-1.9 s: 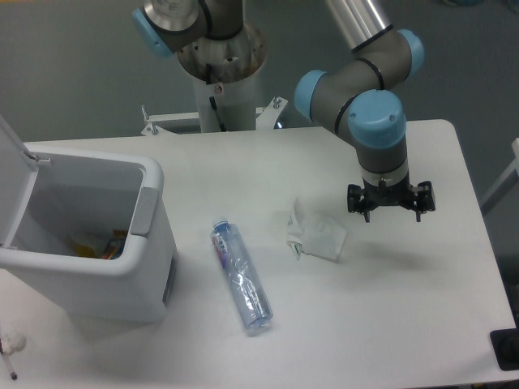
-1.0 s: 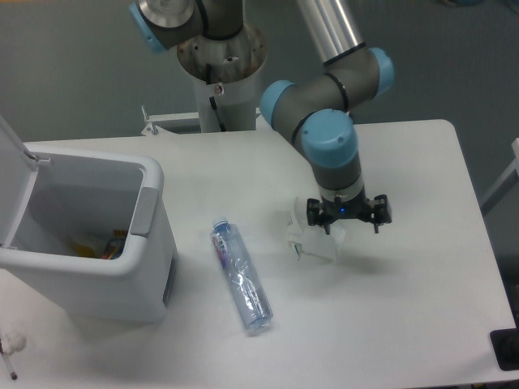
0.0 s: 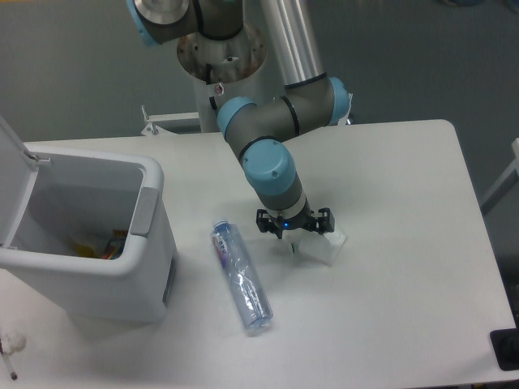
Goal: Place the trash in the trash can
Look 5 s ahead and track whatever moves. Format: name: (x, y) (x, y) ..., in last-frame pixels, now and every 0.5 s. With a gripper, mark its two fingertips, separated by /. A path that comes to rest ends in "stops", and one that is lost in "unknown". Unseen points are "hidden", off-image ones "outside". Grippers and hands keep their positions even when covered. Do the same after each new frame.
white plastic wrapper: (317, 239) (338, 247) (339, 245) (315, 230) (290, 215) (235, 218) (165, 230) (102, 241) stops
gripper: (321, 233)/(281, 232) (316, 244)/(316, 244) (343, 242)/(343, 242) (357, 240)/(357, 240) (296, 219)/(296, 219) (204, 195)/(202, 195) (116, 188)/(112, 187) (127, 192)/(58, 177) (201, 225)/(138, 221) (305, 254)/(253, 264) (314, 286)/(269, 300)

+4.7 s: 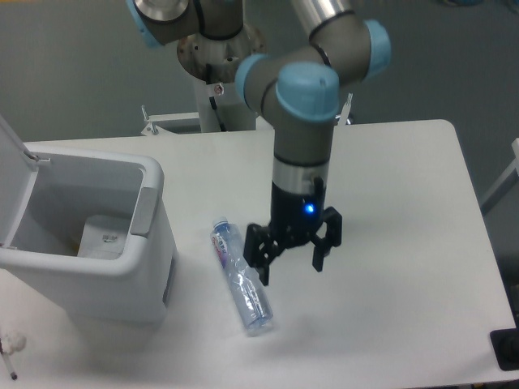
clear plastic bottle: (242, 276) (242, 276) (242, 276) (241, 277) (241, 277) (248, 289) (274, 299) (239, 288) (173, 268) (106, 249) (91, 240)
gripper: (315, 269)/(265, 281) (307, 291)/(263, 306) (293, 314)/(249, 328) (285, 311)/(243, 324) (275, 315)/(250, 323) (283, 328)/(257, 335) (324, 351)/(292, 360) (360, 308)/(322, 310) (256, 309)/(214, 306) (130, 286)/(84, 277) (105, 275)/(46, 258)

